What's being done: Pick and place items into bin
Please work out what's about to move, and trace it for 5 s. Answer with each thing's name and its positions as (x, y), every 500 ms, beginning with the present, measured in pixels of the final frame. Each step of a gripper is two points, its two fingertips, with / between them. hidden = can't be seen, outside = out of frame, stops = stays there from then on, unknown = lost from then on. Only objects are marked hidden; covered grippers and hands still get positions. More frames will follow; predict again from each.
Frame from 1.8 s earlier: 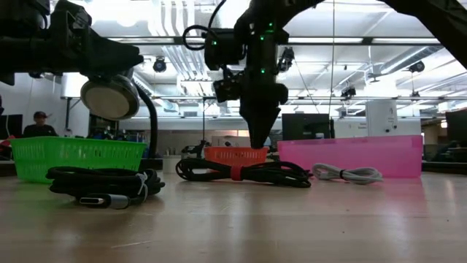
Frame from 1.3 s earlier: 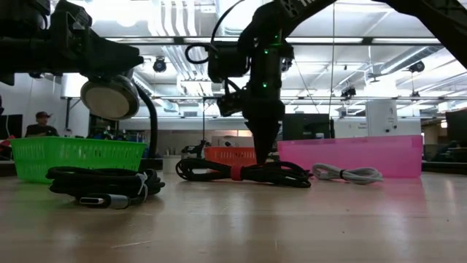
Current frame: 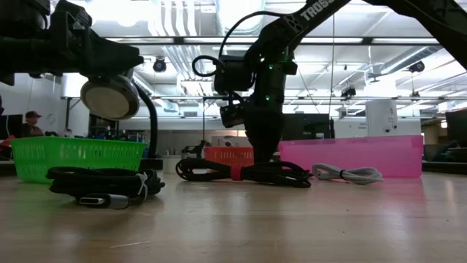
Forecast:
dark blue cable bundle: (266, 171) (266, 171) (264, 170) (255, 152) (249, 127) (252, 109) (254, 91) (252, 67) (259, 75) (279, 80) (294, 89)
robot's left gripper: (141, 57)/(138, 51) (141, 57)/(138, 51) (141, 57)/(138, 51) (141, 57)/(138, 51) (141, 57)/(138, 51) (141, 57)/(138, 51) (141, 57)/(138, 51) (141, 62)/(138, 57) (140, 46)/(137, 42) (141, 43)/(139, 40) (145, 41)/(143, 38)
robot's right gripper: (259, 178)/(260, 178) (258, 178)/(259, 178) (258, 178)/(258, 178) (246, 166)/(246, 166) (235, 119)/(235, 119) (234, 95)/(234, 95) (248, 90)/(248, 90) (248, 63)/(248, 63) (253, 70)/(253, 70) (273, 74)/(273, 74) (290, 81)/(290, 81)

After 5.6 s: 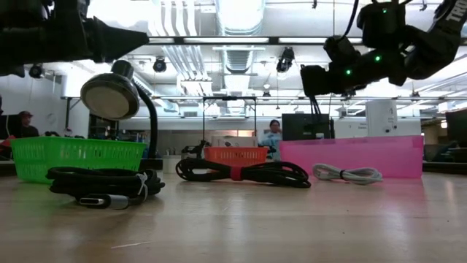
dark blue cable bundle: (312, 99) (311, 110) (310, 122) (314, 128) (320, 133) (324, 138) (327, 145) hidden hidden hidden hidden
robot's right gripper: (308, 89)/(308, 89) (304, 104)/(304, 104) (302, 113)/(302, 113) (304, 120)/(304, 120) (319, 128)/(319, 128) (322, 135)/(322, 135) (325, 145)/(325, 145) (331, 147)/(331, 147) stops

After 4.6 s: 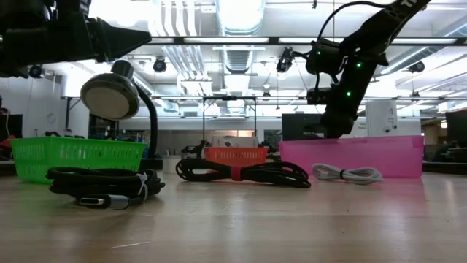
robot's right gripper: (328, 145)/(328, 145) (330, 146)/(330, 146) (330, 145)/(331, 143) (327, 144)/(330, 140) (306, 124)/(311, 123) (295, 113)/(300, 114) (307, 115)/(313, 118) (328, 111)/(335, 116) (335, 144)/(340, 145) (328, 155)/(338, 156) (327, 167)/(337, 165)

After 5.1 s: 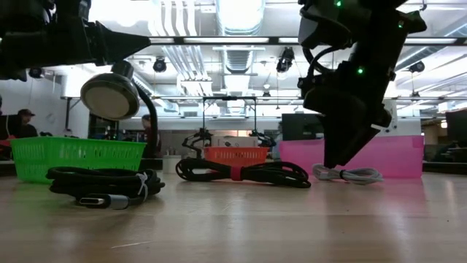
white cable bundle: (347, 174) (347, 174) (347, 174) (346, 168) (339, 154) (333, 123) (330, 115) (319, 115) (315, 107) (320, 124) (323, 134)
robot's right gripper: (328, 168)/(338, 166) (333, 185)/(343, 180) (335, 184)/(343, 181) (343, 185)/(343, 185) (331, 163)/(332, 163) (326, 130)/(327, 130) (323, 121)/(324, 121) (316, 121)/(316, 121) (311, 113)/(312, 113) (318, 127)/(318, 127) (330, 145)/(330, 144)

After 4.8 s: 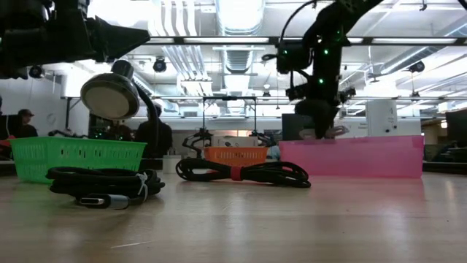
robot's right gripper: (321, 138)/(321, 138) (331, 154)/(331, 154) (324, 157)/(324, 156) (324, 159)/(324, 158) (323, 159)/(324, 158) (322, 158)/(324, 156) (300, 132)/(302, 131) (259, 109)/(261, 110) (247, 111)/(250, 112) (242, 123)/(247, 124) (242, 135)/(248, 136)

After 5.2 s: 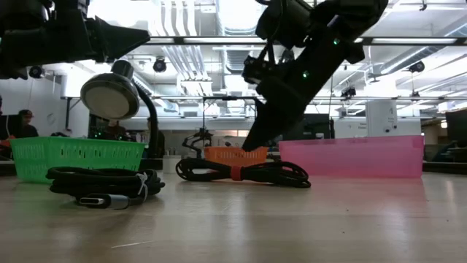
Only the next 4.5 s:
black cable bundle with red strap: (243, 173) (243, 173) (243, 173) (243, 173) (245, 171) (257, 161) (268, 150) (285, 137) (309, 120) (337, 117)
robot's right gripper: (244, 149)/(249, 148) (243, 157)/(249, 155) (226, 143)/(232, 148) (237, 161)/(244, 160) (236, 186)/(243, 181) (243, 186)/(246, 183) (253, 177)/(253, 177) (278, 136)/(279, 135) (306, 125)/(307, 124) (329, 121)/(329, 120)

